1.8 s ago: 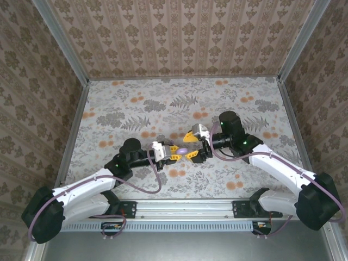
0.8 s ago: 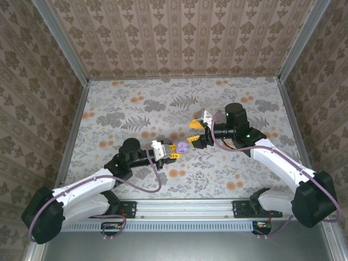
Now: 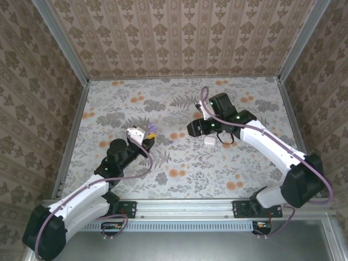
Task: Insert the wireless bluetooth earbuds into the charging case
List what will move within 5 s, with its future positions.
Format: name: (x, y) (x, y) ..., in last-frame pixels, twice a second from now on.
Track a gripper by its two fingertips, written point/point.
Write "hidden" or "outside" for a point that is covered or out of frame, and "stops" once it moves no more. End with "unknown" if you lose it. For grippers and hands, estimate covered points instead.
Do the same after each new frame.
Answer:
purple charging case: (152, 128) (150, 132) (151, 133) (152, 134) (153, 134) (162, 136) (173, 140) (186, 132) (187, 133) (185, 129) (184, 129)
robot's left gripper: (151, 132)/(154, 134) (149, 136)/(151, 138) (150, 140)/(153, 141) (151, 138)/(153, 140) (152, 139)/(154, 140) (154, 138)/(156, 139) (172, 143)/(174, 145) (185, 136)/(187, 138) (186, 136)/(187, 138) (185, 133)/(187, 135) (184, 133)/(186, 135)
robot's right gripper: (188, 130)/(198, 127) (196, 155)/(204, 150) (198, 161)/(204, 157) (197, 160)/(201, 156) (199, 160)/(202, 157) (199, 155)/(201, 154) (196, 135)/(199, 135) (193, 128)/(196, 127) (193, 123)/(196, 122) (189, 126)/(192, 125) (189, 127)/(191, 126)

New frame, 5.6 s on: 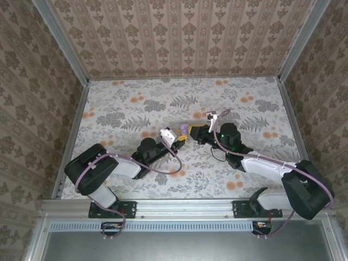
purple charging case: (184, 129) (184, 132) (187, 134) (188, 134) (189, 134) (189, 134) (189, 134) (189, 134) (189, 134) (189, 133) (181, 131)
purple earbud: hidden (189, 130) (191, 133) (192, 134) (192, 135) (193, 135) (193, 135) (193, 135) (193, 135) (192, 134) (185, 132)
robot's right gripper: (188, 127)/(191, 127) (190, 127)/(192, 126) (192, 134)/(194, 133) (192, 134)/(194, 133) (193, 135)/(195, 134) (193, 135)/(198, 132) (198, 134)/(204, 130) (197, 141)/(202, 138) (196, 139)/(201, 136) (194, 136)/(200, 133) (195, 134)/(201, 131)

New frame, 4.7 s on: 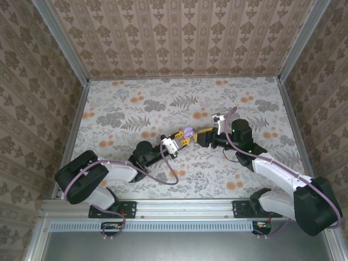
purple charging case: (188, 133) (177, 130) (164, 127) (149, 128) (136, 130) (133, 130) (130, 129) (129, 128) (129, 128) (128, 129) (138, 130)
purple earbud: (192, 134) (180, 131) (167, 127) (151, 128) (138, 130) (134, 129) (132, 128) (131, 128) (130, 128) (130, 128) (140, 130)
robot's left gripper: (187, 135)/(188, 138) (183, 135)/(184, 137) (163, 131)/(165, 133) (143, 133)/(145, 134) (135, 134)/(137, 135) (131, 134)/(134, 134) (129, 133)/(132, 133) (129, 133)/(131, 133) (129, 133)/(131, 134) (129, 134)/(131, 134) (135, 134)/(138, 135)
robot's right gripper: (194, 135)/(199, 132) (198, 136)/(205, 130) (193, 129)/(200, 124) (178, 130)/(187, 130) (168, 135)/(178, 138) (164, 141)/(172, 144) (166, 141)/(174, 143) (170, 140)/(175, 141) (169, 141)/(174, 142) (170, 142)/(173, 142) (174, 138)/(177, 139)

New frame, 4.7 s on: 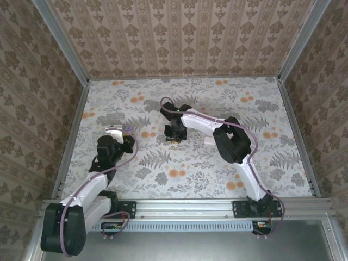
purple charging case: (128, 129) (145, 131) (162, 133) (175, 134) (180, 133) (181, 134) (181, 134) (181, 133) (180, 133) stops
purple earbud: (130, 129) (147, 131) (164, 134) (177, 135) (182, 135) hidden hidden hidden hidden hidden hidden
purple earbud: (172, 142) hidden hidden hidden (184, 134) (182, 135) (181, 135) (179, 134) hidden hidden hidden
robot's left gripper: (129, 134)/(132, 134) (141, 134)/(143, 135) (160, 137)/(162, 138) (174, 137)/(175, 139) (180, 137)/(181, 140) stops
robot's right gripper: (171, 141)/(174, 142) (176, 134)/(179, 134) (182, 130)/(184, 129) (187, 128)/(190, 126) (185, 134)/(188, 132) (183, 136)/(186, 134) (182, 136)/(185, 134) (181, 133)/(183, 131) (179, 134)/(182, 132) (177, 134)/(180, 131) (174, 136)/(179, 132)

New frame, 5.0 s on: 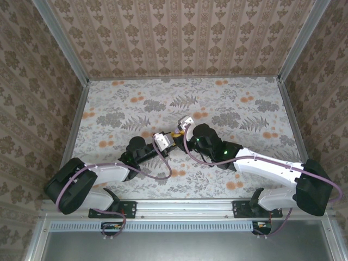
robot's right gripper: (174, 136)/(179, 132) (174, 135)/(179, 131) (172, 135)/(179, 130) (173, 135)/(181, 129) (174, 132)/(184, 126) (190, 129)/(200, 127) (216, 144)/(225, 148) (215, 152)/(224, 155) (213, 154)/(221, 157) (209, 150)/(217, 153) (209, 147)/(217, 149)

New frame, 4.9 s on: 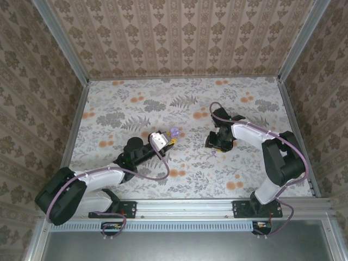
purple charging case: (175, 132) (175, 136) (175, 137) (175, 138) (175, 138) (178, 140) (185, 137) (192, 132) (194, 129) stops
purple earbud: (177, 134) (178, 137) (178, 139) (177, 139) (177, 140) (180, 141) (186, 139) (193, 134) hidden hidden hidden
robot's left gripper: (173, 135)/(175, 138) (175, 139)/(176, 142) (174, 140)/(176, 142) (174, 141)/(175, 143) (174, 141)/(175, 144) (175, 143)/(176, 145) (182, 141)/(184, 143) (190, 134)/(192, 137) (193, 132)/(194, 134) stops
robot's right gripper: (208, 147)/(216, 150) (209, 150)/(217, 151) (210, 152)/(217, 152) (211, 153)/(216, 152) (212, 153)/(216, 153) (212, 152)/(216, 152) (210, 140)/(213, 141) (205, 129)/(208, 129) (199, 124)/(201, 124) (194, 126)/(196, 125) (192, 126)/(194, 126)

